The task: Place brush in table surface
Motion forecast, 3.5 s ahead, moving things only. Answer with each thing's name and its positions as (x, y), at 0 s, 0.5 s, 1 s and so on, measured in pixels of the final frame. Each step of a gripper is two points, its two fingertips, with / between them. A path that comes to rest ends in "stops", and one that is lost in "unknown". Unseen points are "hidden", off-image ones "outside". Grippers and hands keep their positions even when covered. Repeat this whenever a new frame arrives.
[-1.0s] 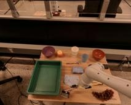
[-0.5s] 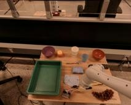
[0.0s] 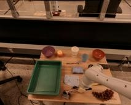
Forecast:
brush with dark bristles: (68, 94) (69, 94) (69, 94) (70, 94) (70, 93) (70, 92) stops
robot's right gripper: (79, 88)/(79, 87) (80, 88)/(80, 87) (80, 89)/(80, 88) (81, 92)/(82, 85) (82, 94)/(83, 84) (83, 94)/(84, 83) (84, 95)/(86, 83) (85, 95)/(87, 83)

